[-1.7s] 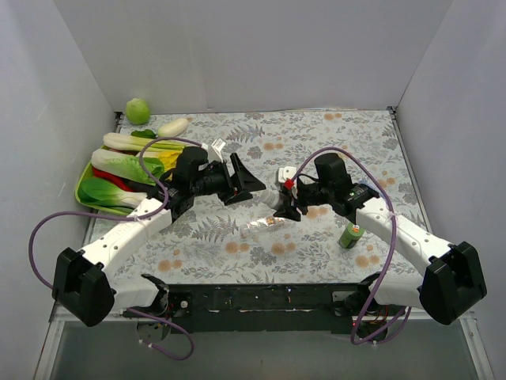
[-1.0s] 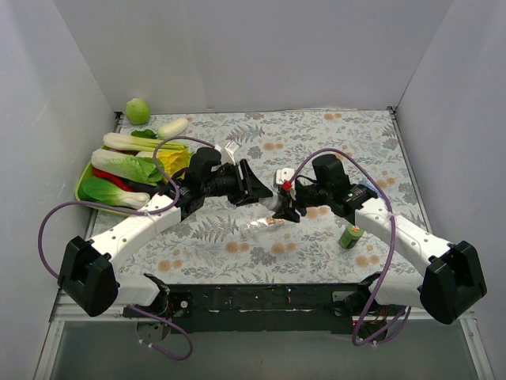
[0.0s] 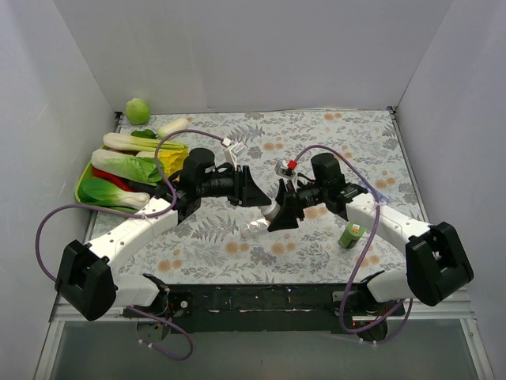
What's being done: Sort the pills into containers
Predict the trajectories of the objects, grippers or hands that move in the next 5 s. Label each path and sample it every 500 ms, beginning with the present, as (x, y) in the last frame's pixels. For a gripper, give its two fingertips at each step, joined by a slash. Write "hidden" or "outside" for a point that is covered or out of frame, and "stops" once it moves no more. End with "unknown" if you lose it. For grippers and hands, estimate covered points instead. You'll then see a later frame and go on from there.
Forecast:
robot's left gripper: (266, 200)/(272, 202) (259, 187)/(268, 194) (240, 180)/(257, 178) (251, 192)/(263, 184) (260, 198)/(267, 194) (261, 202)/(266, 203) (253, 188)/(262, 197) (245, 189)/(259, 189) (257, 196)/(273, 193) (258, 199)/(269, 198) (260, 203)/(268, 201)
robot's right gripper: (266, 228)/(264, 217) (266, 229)/(261, 219) (266, 217)/(266, 202) (268, 215)/(270, 198) (269, 214)/(271, 198) (265, 224)/(264, 212) (266, 230)/(261, 220) (265, 219)/(264, 205) (267, 220)/(267, 205) stops

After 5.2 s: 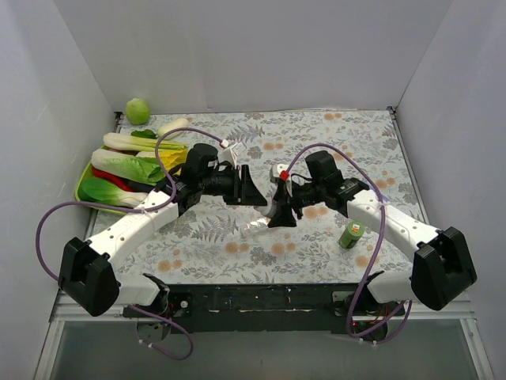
white pill bottle: (267, 207) (266, 204) (266, 198) (266, 195) (266, 196) (266, 215) (266, 215) (266, 215) (266, 210) (266, 207) (266, 205)
robot's left gripper: (261, 203)/(268, 203) (260, 200)/(266, 195) (258, 197)/(265, 188) (261, 201)/(273, 182) (235, 199)/(251, 189) (247, 202)/(253, 230) (258, 205)/(261, 229) (257, 209)/(261, 219) (255, 209)/(262, 204) (256, 206)/(263, 200) (255, 204)/(263, 196)
robot's right gripper: (266, 224)/(266, 210) (266, 219)/(268, 204) (267, 210)/(271, 194) (263, 208)/(267, 191) (265, 213)/(266, 197) (267, 233)/(263, 217) (267, 234)/(262, 219) (266, 233)/(262, 218) (265, 223)/(265, 207) (265, 221)/(266, 205) (265, 217)/(267, 202)

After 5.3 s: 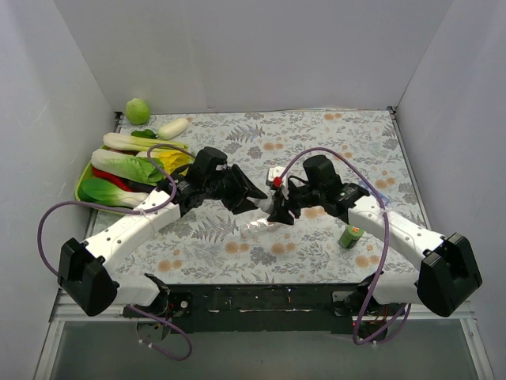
white pill bottle: (266, 204) (266, 210) (266, 216) (265, 217) (265, 217) (265, 212) (265, 211) (266, 211) (264, 216) (260, 224) (261, 227)
robot's left gripper: (259, 206)/(266, 197) (258, 209)/(265, 204) (256, 213)/(261, 216) (257, 214)/(263, 226) (245, 202)/(259, 218) (245, 209)/(263, 205) (253, 207)/(264, 201) (253, 209)/(264, 203) (256, 210)/(263, 206) (254, 220)/(257, 226) (234, 201)/(249, 224)
robot's right gripper: (266, 218)/(268, 203) (265, 226)/(265, 212) (263, 235)/(259, 224) (264, 238)/(258, 229) (262, 236)/(258, 225) (262, 227)/(260, 213) (263, 226)/(263, 212) (264, 227)/(263, 213) (264, 227)/(263, 213) (263, 242)/(258, 230) (262, 248)/(256, 236)

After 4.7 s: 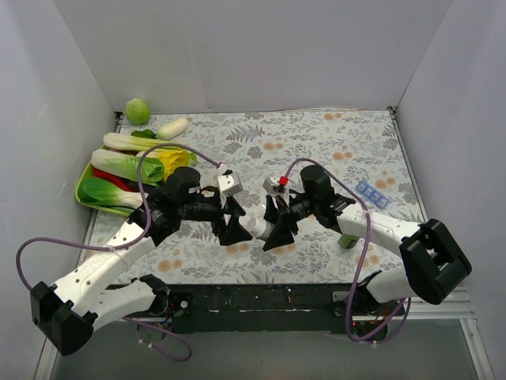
white pill bottle: (259, 227) (262, 226) (266, 219) (267, 217) (268, 216) (269, 217) (271, 225) (271, 227) (270, 226) (269, 224) (246, 178)
robot's left gripper: (245, 213)/(253, 237) (233, 206)/(251, 213) (242, 218)/(254, 202) (249, 218)/(263, 198) (254, 219)/(265, 206) (260, 216)/(266, 213) (259, 216)/(264, 229) (253, 204)/(270, 216) (259, 219)/(270, 222) (261, 221)/(268, 222) (236, 175)/(245, 174)
robot's right gripper: (262, 247)/(255, 236) (263, 244)/(259, 229) (267, 233)/(266, 217) (269, 230)/(268, 214) (268, 230)/(268, 214) (269, 232)/(267, 216) (267, 244)/(261, 233) (267, 244)/(261, 232) (266, 243)/(262, 231) (266, 243)/(263, 230) (271, 217)/(273, 194)

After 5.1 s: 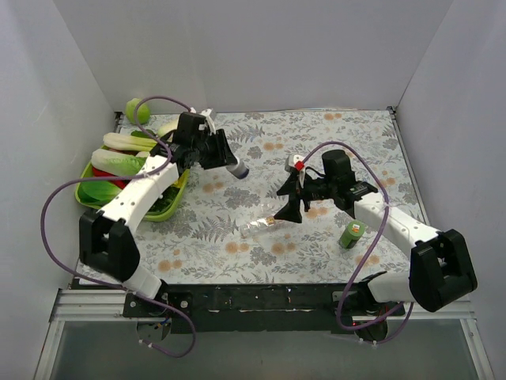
white pill bottle: (237, 168) (218, 146) (209, 136) stops
robot's left gripper: (226, 163)/(236, 161) (205, 137)/(214, 134) (196, 138)/(213, 132) (188, 127)/(214, 121) (217, 191)/(233, 214) (241, 223)/(248, 250) (247, 219)/(252, 234) (247, 221)/(251, 231) stops
robot's right gripper: (273, 216)/(276, 194) (282, 212)/(287, 189) (286, 209)/(293, 187) (291, 223)/(290, 195) (279, 208)/(275, 188) (274, 214)/(271, 198) (271, 218)/(267, 203) (270, 221)/(266, 210) (274, 230)/(273, 225) (269, 212)/(269, 212) (269, 215)/(269, 215)

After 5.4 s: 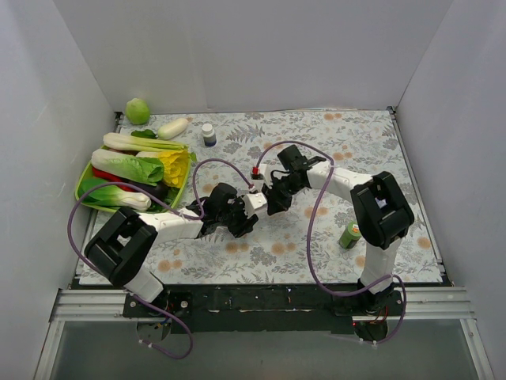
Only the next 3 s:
robot's left gripper: (247, 220)/(252, 229) (248, 219)/(252, 228) (248, 218)/(252, 228) (247, 218)/(252, 227) (247, 217)/(252, 226) (240, 210)/(255, 229) (227, 165)/(251, 179)
robot's right gripper: (268, 213)/(268, 213) (269, 206)/(269, 206) (269, 214)/(269, 214) (271, 211)/(271, 211) (272, 216)/(272, 216) (287, 200)/(289, 194) (324, 154)/(347, 138)

